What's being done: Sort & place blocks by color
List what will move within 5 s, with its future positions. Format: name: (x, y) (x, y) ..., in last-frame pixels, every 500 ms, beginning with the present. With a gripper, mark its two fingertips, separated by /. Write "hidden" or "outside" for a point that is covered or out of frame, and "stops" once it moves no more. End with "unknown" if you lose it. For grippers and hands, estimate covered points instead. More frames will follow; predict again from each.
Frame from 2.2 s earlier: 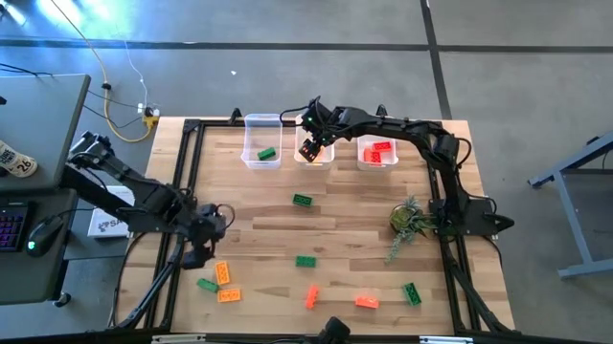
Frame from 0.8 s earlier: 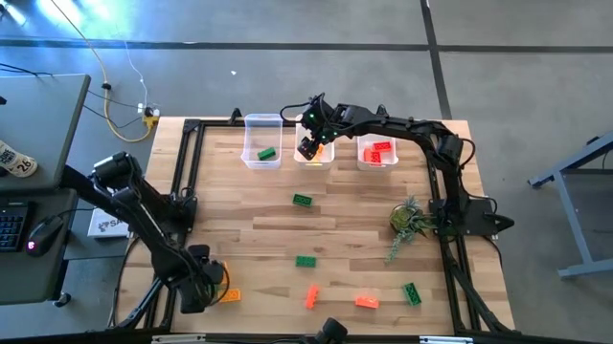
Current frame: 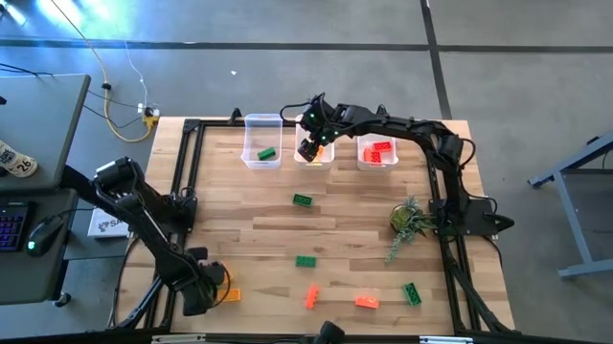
green toy brick: hidden hidden (233, 203) (241, 176) (256, 156) (262, 153) (262, 152) (259, 150) (256, 149) hidden hidden
robot's left gripper: (204, 283)/(204, 288) (206, 267)/(207, 272) (230, 212)/(232, 216) (239, 175)/(241, 179) (255, 156)/(257, 160) (257, 150)/(259, 153) (256, 148)/(259, 153) (254, 147)/(260, 155) (268, 142)/(274, 150) (269, 163)/(273, 173) (270, 165)/(274, 176)
robot's right gripper: (302, 149)/(309, 139) (302, 141)/(309, 131) (312, 158)/(317, 148) (318, 182)/(324, 172) (317, 192)/(323, 180) (331, 206)/(337, 193) (346, 243)/(351, 228) (363, 279)/(367, 262) (366, 305)/(367, 287) (367, 308)/(367, 291) (369, 308)/(370, 296)

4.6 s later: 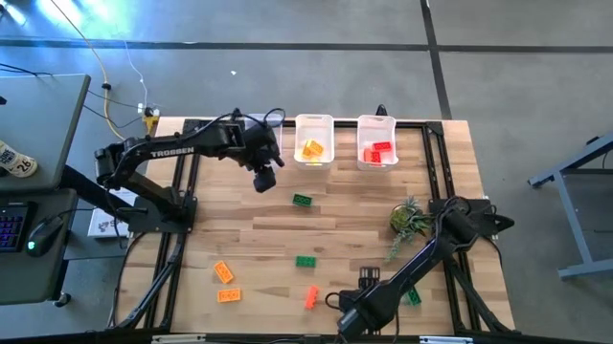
robot's left gripper: (270, 164)/(274, 175) (270, 165)/(274, 176) (271, 164)/(275, 175) (270, 165)/(273, 176) (273, 164)/(274, 175) (287, 155)/(288, 168) (292, 160)/(291, 172) (294, 162)/(293, 175) (297, 168)/(296, 182) (301, 182)/(299, 196) (302, 190)/(300, 204)
robot's right gripper: (367, 309)/(367, 291) (369, 305)/(369, 298) (365, 283)/(365, 278) (346, 237)/(346, 233) (342, 189)/(344, 186) (354, 153)/(356, 150) (375, 140)/(378, 137) (379, 140)/(382, 138) stops

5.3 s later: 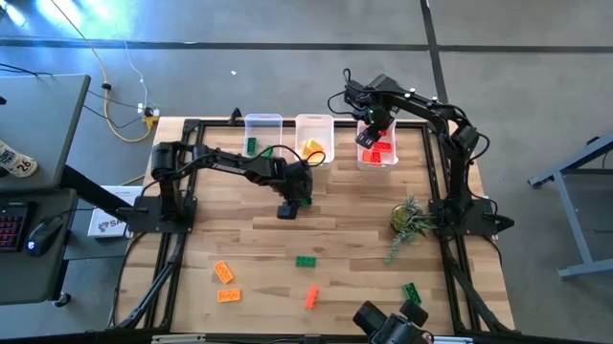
green toy brick: (302, 200) hidden hidden hidden hidden (265, 143) stops
robot's left gripper: (302, 192)/(300, 206) (304, 194)/(301, 207) (302, 196)/(301, 202) (288, 167)/(288, 173) (261, 139)/(263, 145) (256, 142)/(259, 148) (258, 139)/(262, 146) (251, 139)/(257, 150) (249, 143)/(256, 154) (239, 172)/(246, 183) (222, 204)/(230, 217)
robot's right gripper: (376, 140)/(382, 133) (375, 139)/(381, 132) (373, 142)/(379, 136) (373, 138)/(381, 133) (364, 153)/(372, 147) (354, 182)/(364, 176) (355, 210)/(364, 204) (355, 214)/(363, 206) (354, 212)/(360, 203) (347, 213)/(351, 202) (347, 214)/(349, 202)

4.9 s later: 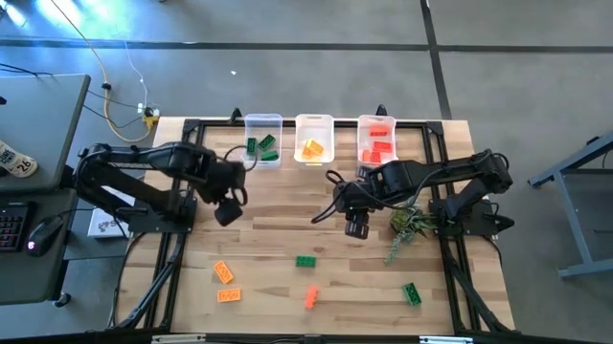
orange toy brick: (229, 295) (229, 295) (229, 295) (229, 295) hidden hidden hidden hidden hidden hidden (303, 148)
robot's left gripper: (224, 200)/(232, 212) (222, 226)/(228, 242) (224, 257)/(226, 276) (232, 280)/(233, 298) (233, 284)/(233, 302) (234, 284)/(232, 301) (233, 289)/(232, 304) (240, 293)/(239, 300) (269, 253)/(269, 261) (287, 197)/(287, 204) (305, 158)/(305, 165)
robot's right gripper: (347, 213)/(350, 202) (347, 214)/(349, 202) (345, 214)/(347, 202) (343, 214)/(346, 202) (343, 214)/(346, 202) (343, 214)/(346, 202) (343, 214)/(346, 202) (343, 214)/(346, 202) (343, 214)/(346, 203) (336, 212)/(340, 201) (326, 205)/(333, 196)

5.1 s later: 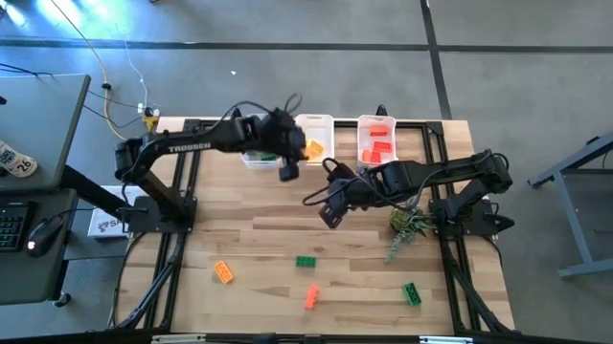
orange toy brick: (303, 148) (306, 135) (308, 139) (308, 146) stops
robot's left gripper: (307, 150)/(307, 156) (311, 133)/(312, 138) (310, 135)/(312, 143) (306, 134)/(310, 143) (285, 128)/(289, 139) (265, 125)/(271, 136) (247, 137)/(254, 148) (243, 151)/(249, 162) (240, 154)/(246, 166) (237, 143)/(244, 154) (232, 116)/(241, 126)
robot's right gripper: (326, 202)/(334, 194) (321, 198)/(331, 192) (307, 217)/(315, 211) (304, 228)/(313, 222) (306, 239)/(313, 229) (305, 246)/(310, 232) (304, 264)/(307, 249) (306, 269)/(307, 254) (310, 269)/(312, 256) (308, 260)/(309, 254) (291, 230)/(292, 224)

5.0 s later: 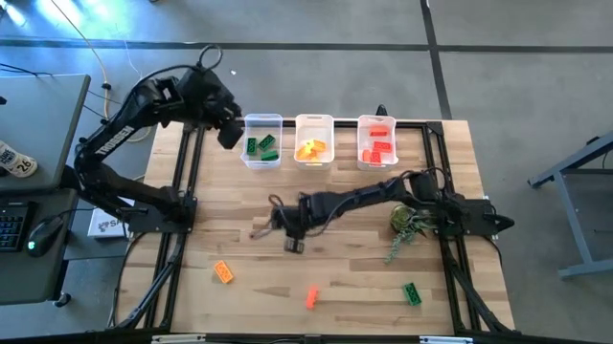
robot's left gripper: (232, 116)/(241, 126) (245, 111)/(252, 118) (265, 122)/(269, 127) (274, 136)/(277, 138) (274, 136)/(277, 139) (274, 136)/(278, 139) (278, 135)/(281, 138) (280, 135)/(281, 136) (264, 125)/(266, 127) (264, 134)/(266, 136) (264, 137)/(269, 141)
robot's right gripper: (291, 230)/(292, 224) (282, 193)/(285, 186) (283, 169)/(286, 162) (286, 160)/(290, 154) (286, 154)/(290, 148) (280, 145)/(285, 140) (277, 141)/(282, 136) (279, 139)/(284, 134) (285, 151)/(297, 138) (300, 166)/(309, 151) (320, 183)/(331, 168)

